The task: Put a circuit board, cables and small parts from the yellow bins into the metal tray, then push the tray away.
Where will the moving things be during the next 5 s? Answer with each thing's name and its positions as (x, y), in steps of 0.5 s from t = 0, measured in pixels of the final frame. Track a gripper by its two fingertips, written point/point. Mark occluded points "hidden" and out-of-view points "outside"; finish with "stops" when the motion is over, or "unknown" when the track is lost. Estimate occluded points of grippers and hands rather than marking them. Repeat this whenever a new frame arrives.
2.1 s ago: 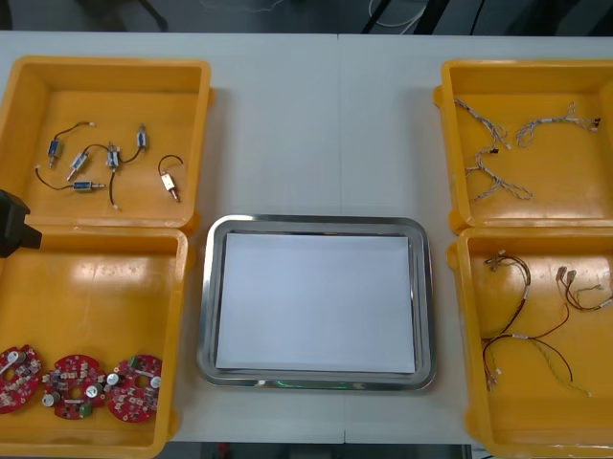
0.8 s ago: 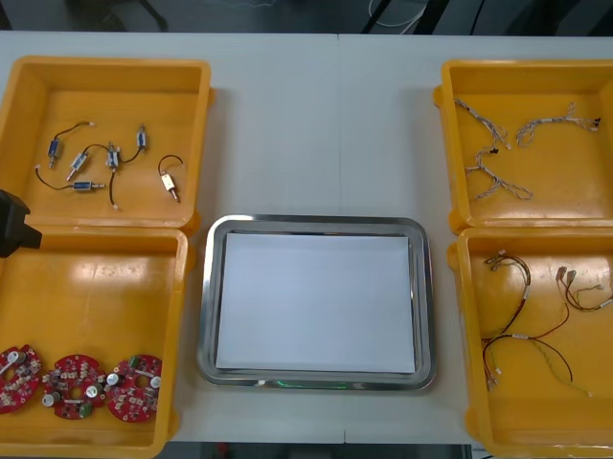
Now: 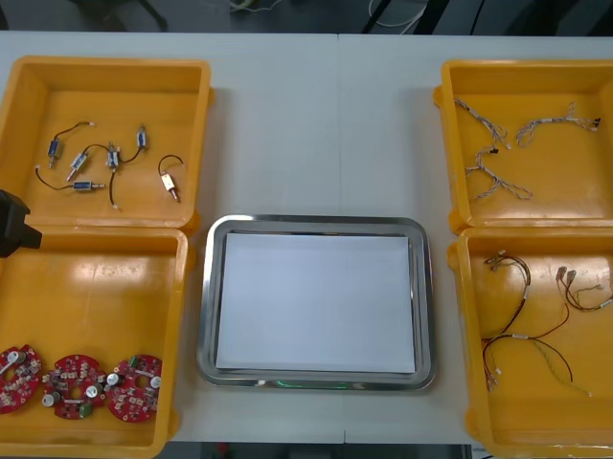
robot's left gripper: (35, 243)/outside (35, 243)/outside (35, 243)/outside (35, 243)/outside (35, 243)/outside (37, 253)/outside (28, 277)/outside (18, 298)/outside (17, 315)/outside (20, 321)/outside (28, 338)/outside
robot's right gripper: outside outside outside outside outside outside outside (600, 318)/outside (578, 335)/(611, 340) (563, 359)/(597, 363) (559, 361)/(592, 366)

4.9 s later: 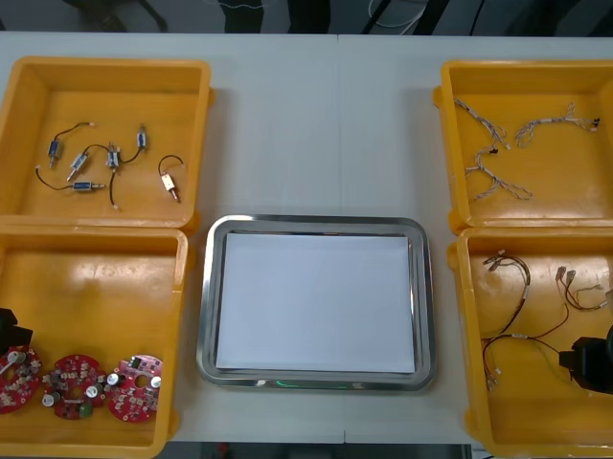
round red circuit board: (11, 380) (11, 380) (11, 380) (11, 380) (11, 380) (11, 380) (10, 381) (9, 382) (7, 379) (4, 371) (15, 349)
red, black and yellow cable: (532, 346) (532, 346) (532, 346) (532, 347) (533, 348) (538, 352) (552, 352) (572, 342) (583, 338) (587, 338) (587, 340)
robot's left gripper: (29, 337)/outside (29, 342)/outside (33, 349)/(3, 349) (36, 353)/(6, 354) (34, 356)/(3, 356) (32, 358)/(1, 357) (26, 356)/(14, 356) (25, 357)/(15, 356) (22, 362)/(12, 362) (14, 357)/(4, 357) (32, 329)/(22, 328)
robot's right gripper: (561, 359)/(594, 364) (551, 369)/(583, 373) (551, 378)/(584, 383) (544, 373)/(576, 377) (547, 368)/(574, 372) (561, 379)/(562, 379) (582, 375)/(583, 375) (611, 363)/outside outside outside outside

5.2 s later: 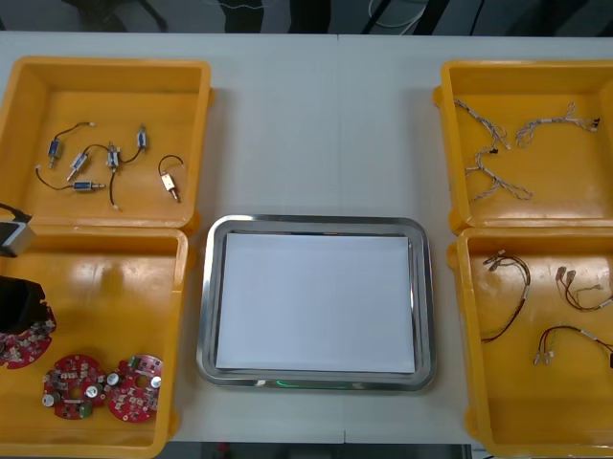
round red circuit board: (23, 336) (38, 329) (53, 322) (60, 322) stops
robot's left gripper: (42, 314)/(33, 312) (66, 296)/(57, 294) (74, 300)/(65, 299) (90, 302)/(63, 299) (89, 300)/(61, 297) (40, 272)/(4, 275) (12, 256)/outside (34, 286)/(6, 308) (35, 299)/(7, 322) (50, 305)/(23, 327) (51, 310)/(26, 330)
robot's right gripper: (611, 361)/outside (610, 362)/outside (604, 328)/outside (608, 301)/outside (611, 300)/outside (592, 311)/outside (572, 312)/(593, 340) (567, 319)/(588, 347) (569, 326)/(591, 354) (572, 322)/(589, 352) (573, 323)/(589, 354)

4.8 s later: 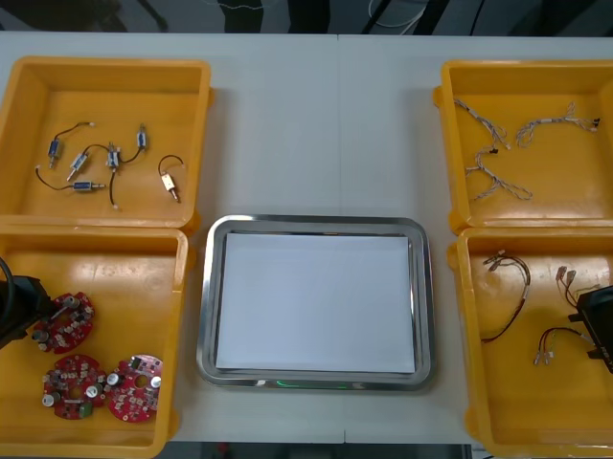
round red circuit board: (63, 323) (60, 327) (59, 329) (55, 313) (65, 274) (132, 265) (188, 271) (236, 297) (252, 319) (260, 328) (261, 329)
red, black and yellow cable: (586, 342) (586, 342) (586, 342) (593, 349) (600, 350) hidden hidden hidden (585, 271) (554, 268) (535, 272)
robot's left gripper: (52, 309)/(25, 331) (40, 319)/(37, 322) (40, 321)/(36, 324) (28, 306)/(24, 309) (51, 258)/(46, 260) (124, 242)/(120, 243) (184, 245)/(180, 244) (235, 274)/(231, 273) (249, 293)/(246, 293) (254, 305)/(250, 305) (266, 306)/(237, 302)
robot's right gripper: (572, 322)/(589, 352) (576, 327)/(591, 358) (575, 328)/(589, 357) (580, 340)/(580, 341) (588, 343)/(588, 344) outside outside outside (580, 296)/(581, 296) (557, 291)/(558, 290) (533, 299)/(534, 299)

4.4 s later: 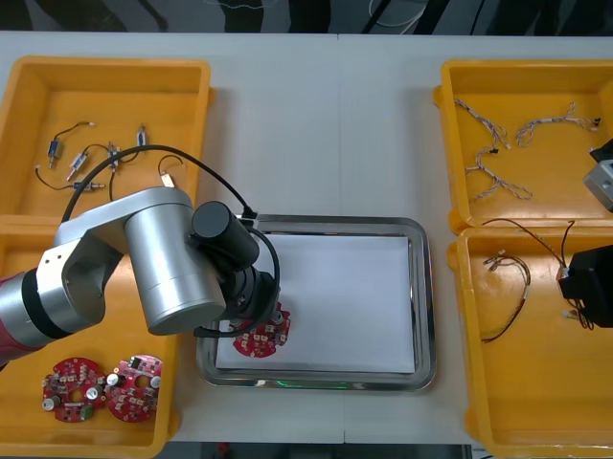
red, black and yellow cable: (557, 268) (539, 271) (520, 275) (483, 278) (423, 294) (394, 304) (380, 310) (369, 315) (365, 321) (361, 326) (360, 326)
robot's left gripper: (254, 304)/(251, 303) (264, 306)/(239, 303) (267, 304)/(237, 301) (248, 269)/(216, 270) (200, 223)/(166, 231) (142, 195)/(108, 208) (101, 177)/(69, 195) (84, 167)/(55, 187) (77, 167)/(52, 189) (69, 150)/(47, 174) (75, 145)/(56, 169)
robot's right gripper: (562, 287)/(563, 287) (534, 299)/(535, 299) (531, 297)/(533, 297) (496, 298)/(497, 297) (430, 302)/(430, 301) (412, 308)/(413, 307) (390, 323)/(391, 322) (373, 322)/(373, 321) (371, 337)/(371, 336) (365, 350)/(375, 319) (373, 350)/(383, 317)

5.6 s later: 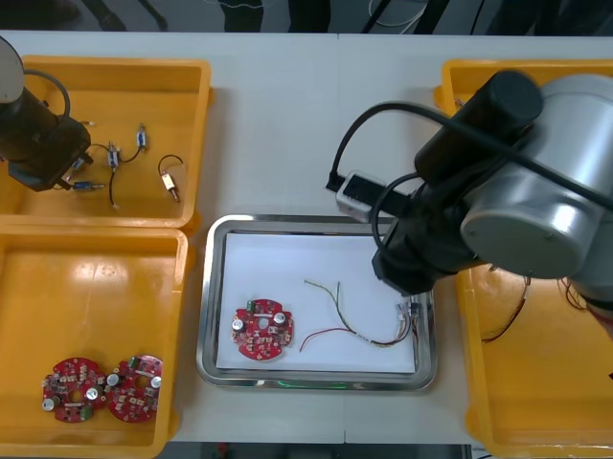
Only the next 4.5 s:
small blue solenoid with black wire: (77, 185) (77, 185) (78, 183) (81, 182) (82, 182) (73, 169) (90, 160) (107, 150) (185, 191) (233, 229)
robot's left gripper: (90, 164)/(72, 187) (96, 175)/(77, 197) (99, 176)/(80, 198) (93, 182)/(87, 189) (94, 182)/(88, 189) (83, 172)/(76, 179) (77, 158)/(67, 164) (120, 150)/(109, 155) (197, 188)/(186, 192) (241, 225)/(231, 227)
robot's right gripper: (381, 274)/(397, 244) (442, 194)/(465, 172) (490, 148)/(520, 133) (563, 128)/(599, 118) (571, 146)/(607, 141) (561, 136)/(595, 132) (536, 137)/(568, 135) (522, 146)/(552, 143) (522, 167)/(551, 165) (508, 183)/(535, 183)

